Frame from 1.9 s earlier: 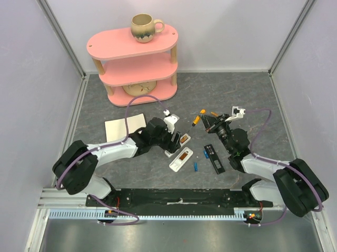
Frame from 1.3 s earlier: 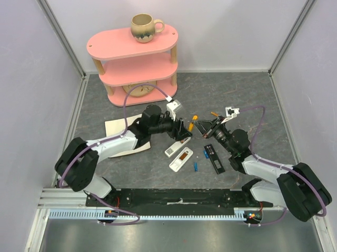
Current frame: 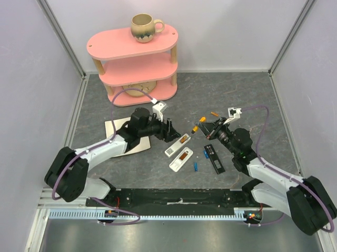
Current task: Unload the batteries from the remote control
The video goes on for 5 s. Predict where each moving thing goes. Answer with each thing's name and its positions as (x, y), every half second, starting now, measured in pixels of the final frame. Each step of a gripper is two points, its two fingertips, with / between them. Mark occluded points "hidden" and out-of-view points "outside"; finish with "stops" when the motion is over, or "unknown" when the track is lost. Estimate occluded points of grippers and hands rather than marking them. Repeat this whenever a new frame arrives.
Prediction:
orange-handled screwdriver: (196, 128) (202, 127) (199, 128) (193, 125) (186, 122) (183, 124) (181, 125) (179, 128) (179, 131) hidden hidden
slim white remote control: (178, 145) (178, 145) (180, 146) (184, 147) (183, 147) (183, 147) (183, 147) (184, 147) stops
wide white remote control: (181, 159) (181, 159) (185, 162) (195, 164) stops
blue battery: (196, 166) (196, 166) (196, 166) (212, 166) stops
orange battery: (184, 139) (184, 139) (181, 139) (179, 139) (179, 140) (178, 140) (177, 140) (174, 140) (180, 145) hidden hidden
robot's left gripper: (172, 129)/(180, 135) (164, 144)/(173, 146) (175, 153)/(182, 156) (179, 153)/(186, 155) (173, 149)/(173, 149) (173, 148)/(173, 148) (175, 144)/(175, 144) (175, 142)/(175, 142) (173, 141)/(173, 141) (175, 140)/(183, 144) (197, 152)/(205, 157)
robot's right gripper: (198, 123)/(198, 123) (204, 122)/(204, 122) (201, 123)/(201, 123) (192, 122)/(192, 122) (186, 119)/(186, 119) (183, 122)/(183, 122) (182, 123)/(182, 123) (179, 125)/(179, 125) (181, 127)/(181, 127) (203, 115)/(203, 115) (226, 134)/(226, 134)

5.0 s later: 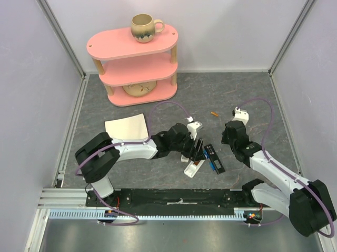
orange-handled screwdriver: hidden (218, 143) (218, 148) (227, 139) (234, 134) (237, 131) (230, 133) (218, 136) (208, 139) (209, 141) (212, 143)
wide white remote control: (195, 164) (195, 164) (194, 164) (194, 164) (194, 164) (194, 164) (192, 163) (188, 161) (185, 159) stops
blue battery: (212, 166) (207, 168) (202, 168) (202, 169) (201, 169) hidden hidden hidden hidden hidden hidden
blue battery: (206, 154) (205, 154) hidden hidden hidden (203, 155) (202, 153) (202, 151) (201, 149) stops
robot's left gripper: (197, 152)/(205, 157) (196, 151)/(205, 156) (204, 155)/(213, 161) (208, 160)/(217, 166) (214, 156)/(223, 164) (210, 164)/(218, 172) (198, 167)/(204, 172) (189, 169)/(194, 175) stops
robot's right gripper: (226, 133)/(226, 133) (219, 141)/(219, 141) (217, 148)/(217, 148) (229, 135)/(229, 135) (237, 128)/(237, 128) (239, 128)/(239, 128) (227, 132)/(228, 132) (211, 134)/(211, 134) (208, 134)/(208, 134) (209, 138)/(209, 138) (211, 140)/(211, 140)

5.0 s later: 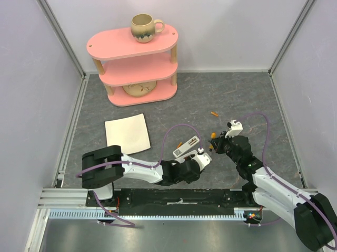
orange-handled screwdriver: (212, 143) (211, 143) (210, 143) (205, 143) (206, 144) (208, 146) (208, 144) (209, 140) (214, 139) (213, 140) (211, 142)
robot's left gripper: (191, 168)/(196, 174) (191, 168)/(195, 174) (191, 168)/(195, 173) (191, 168)/(195, 173) (191, 168)/(195, 173) (191, 167)/(196, 173) (191, 167)/(196, 173) (191, 168)/(196, 173) (193, 168)/(201, 174) (203, 176)/(211, 182) (192, 170)/(193, 171)
robot's right gripper: (211, 140)/(211, 140) (211, 141)/(211, 141) (208, 140)/(208, 140) (200, 140)/(200, 140) (206, 142)/(206, 142) (207, 144)/(207, 144) (209, 142)/(209, 142) (209, 137)/(209, 137) (214, 136)/(214, 136) (215, 136)/(215, 136) (210, 136)/(210, 136)

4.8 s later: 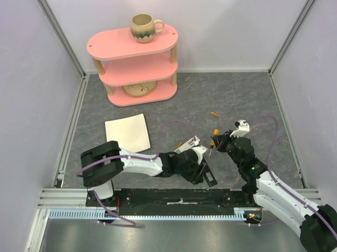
orange-handled screwdriver: (213, 141) (208, 143) (205, 146) (204, 147) (205, 147) (201, 145) (198, 143) (196, 141) (186, 138) (169, 135) (164, 138)
black battery: hidden (202, 164) (202, 164) (202, 164) (202, 164) hidden hidden (194, 166) stops
robot's left gripper: (196, 175)/(203, 180) (194, 168)/(194, 168) (197, 167)/(197, 167) (198, 166)/(198, 166) (199, 166)/(199, 166) (198, 166)/(198, 166) (190, 165)/(191, 165) (183, 157)/(191, 163) (167, 142)/(177, 151) (162, 141)/(174, 150) (159, 141)/(171, 150)
robot's right gripper: (213, 136)/(214, 136) (208, 138)/(208, 138) (205, 142)/(205, 142) (205, 143)/(205, 143) (204, 144)/(204, 144) (203, 143)/(203, 143) (197, 142)/(197, 142) (197, 137)/(197, 137) (187, 135)/(187, 135) (166, 129)/(166, 129) (160, 132)/(169, 131)

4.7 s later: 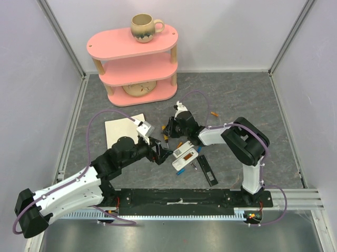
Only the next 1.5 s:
robot's left gripper: (161, 141)/(172, 150) (157, 141)/(170, 149) (150, 136)/(164, 142) (143, 132)/(159, 136)
robot's right gripper: (163, 132)/(166, 132) (161, 128)/(173, 126) (193, 120)/(210, 116) (224, 123)/(243, 123)

